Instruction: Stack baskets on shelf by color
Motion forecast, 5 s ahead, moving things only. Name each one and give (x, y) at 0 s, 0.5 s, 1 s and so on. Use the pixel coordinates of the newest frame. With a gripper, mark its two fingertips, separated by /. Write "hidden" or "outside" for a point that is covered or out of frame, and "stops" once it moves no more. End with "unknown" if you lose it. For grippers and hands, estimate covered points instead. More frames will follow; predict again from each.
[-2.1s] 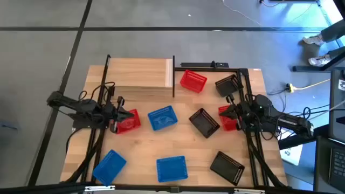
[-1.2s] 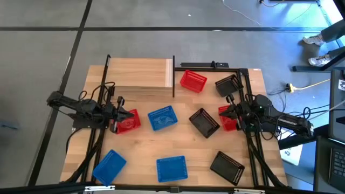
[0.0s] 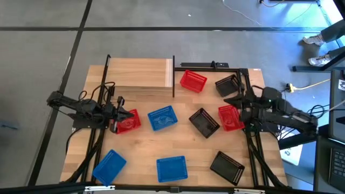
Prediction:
red plastic basket: (231, 117) (231, 117) (231, 117) (231, 117) (231, 117) (231, 117) (231, 117) (231, 117) (231, 117) (230, 116) (225, 110)
robot's left gripper: (134, 116)/(134, 116) (134, 116)/(134, 116) (132, 110)/(132, 110) (135, 110)/(135, 110) (137, 110)/(137, 110) (136, 110)/(136, 110) (136, 110)/(136, 110) (136, 111)/(136, 111) (137, 110)/(137, 110) (137, 110)/(137, 110) (137, 108)/(137, 108)
robot's right gripper: (223, 100)/(223, 100) (217, 95)/(217, 95) (215, 97)/(215, 97) (220, 107)/(220, 107) (219, 104)/(220, 104) (218, 104)/(219, 104) (216, 110)/(219, 109) (220, 113)/(223, 111) (218, 115)/(221, 114) (218, 116)/(219, 115) (214, 109)/(214, 108)

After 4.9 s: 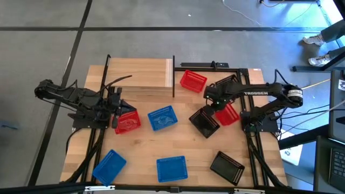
red plastic basket: (225, 112) (222, 101) (213, 94) (202, 87) (196, 82) (195, 77) stops
robot's left gripper: (137, 109)/(137, 109) (137, 102)/(137, 103) (140, 91)/(141, 95) (146, 84)/(148, 88) (155, 77)/(156, 82) (172, 84)/(171, 88) (181, 86)/(179, 89) (183, 84)/(181, 87) (185, 83)/(183, 86) (183, 84)/(183, 84) (182, 85)/(182, 85)
robot's right gripper: (215, 111)/(215, 111) (211, 99)/(211, 99) (208, 97)/(208, 97) (202, 99)/(202, 99) (198, 96)/(198, 96) (197, 89)/(197, 89) (198, 89)/(198, 89) (198, 89)/(198, 89) (198, 89)/(198, 89) (198, 89)/(197, 89) (196, 89)/(194, 87)

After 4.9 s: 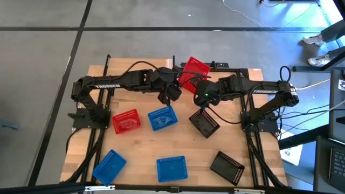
red plastic basket: (194, 75) (190, 75) (187, 74) (183, 74) (162, 65) (137, 65) (124, 70) (120, 71) (118, 70) (116, 70) (116, 68)
robot's left gripper: (182, 85)/(182, 85) (179, 85)/(179, 85) (176, 83)/(176, 83) (170, 84)/(170, 84) (154, 77)/(154, 77) (127, 74)/(127, 74) (118, 80)/(118, 80) (114, 81)/(114, 81) (110, 80)/(110, 80) (109, 78)/(109, 80) (108, 75)/(108, 77)
robot's right gripper: (196, 89)/(195, 88) (194, 90)/(192, 87) (193, 89)/(191, 86) (194, 86)/(193, 83) (196, 81)/(195, 78) (195, 82)/(195, 77) (198, 80)/(199, 75) stops

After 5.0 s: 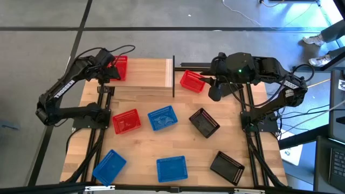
black plastic basket: (204, 123) (204, 123) (204, 123) (204, 123) (204, 123) (205, 122) (199, 105) (197, 88) (195, 73) (191, 71) (189, 71)
robot's left gripper: (108, 75)/(108, 77) (123, 86)/(123, 88) (131, 94)/(131, 96) (141, 99)/(141, 101) (142, 99)/(141, 101) (142, 99)/(141, 101) (143, 97)/(143, 99) (158, 88)/(158, 91) (179, 71)/(179, 75) (183, 65)/(184, 69) (179, 61)/(181, 65)
robot's right gripper: (199, 79)/(200, 75) (208, 99)/(209, 95) (211, 106)/(214, 104) (209, 112)/(211, 110) (207, 117)/(210, 116) (206, 115)/(207, 115) (202, 95)/(202, 95) (201, 78)/(201, 78) (202, 65)/(202, 65) (199, 62)/(199, 62) (196, 63)/(196, 63)

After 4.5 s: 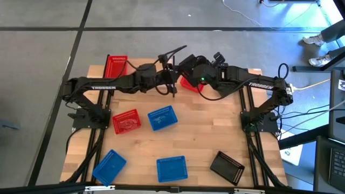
black plastic basket: (191, 71) (189, 71) (186, 71) (178, 73) (162, 75) (146, 78) (141, 75) (140, 72) (138, 70) stops
robot's left gripper: (183, 65)/(184, 69) (179, 61)/(181, 65) (178, 61)/(178, 61) (176, 62)/(176, 62) (157, 60)/(157, 60) (138, 64)/(138, 64) (138, 62)/(138, 62) (137, 60)/(137, 60) (134, 60)/(134, 60) (134, 57)/(134, 58) (138, 54)/(138, 56)
robot's right gripper: (199, 62)/(199, 62) (196, 63)/(196, 63) (193, 67)/(193, 66) (190, 69)/(194, 65) (189, 65)/(193, 61) stops

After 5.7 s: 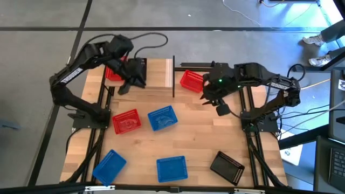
blue plastic basket: (162, 117) (162, 117) (162, 117) (162, 117) (161, 119) (160, 118) (157, 116) (154, 115) (154, 115) (157, 110) (156, 107)
robot's left gripper: (146, 86)/(145, 88) (140, 93)/(139, 96) (128, 94)/(127, 97) (125, 94)/(125, 96) (125, 94)/(125, 96) (125, 94)/(125, 96) (125, 94)/(125, 96) (125, 94)/(125, 96) (125, 94)/(125, 96) (125, 94)/(125, 96) (125, 91)/(125, 93)
robot's right gripper: (203, 105)/(201, 100) (185, 117)/(183, 113) (175, 127)/(173, 124) (173, 126)/(171, 122) (172, 127)/(170, 123) (170, 125)/(169, 121) (168, 122)/(166, 119) (164, 122)/(162, 118) (165, 121)/(163, 117) (166, 118)/(165, 117) (162, 118)/(162, 118)

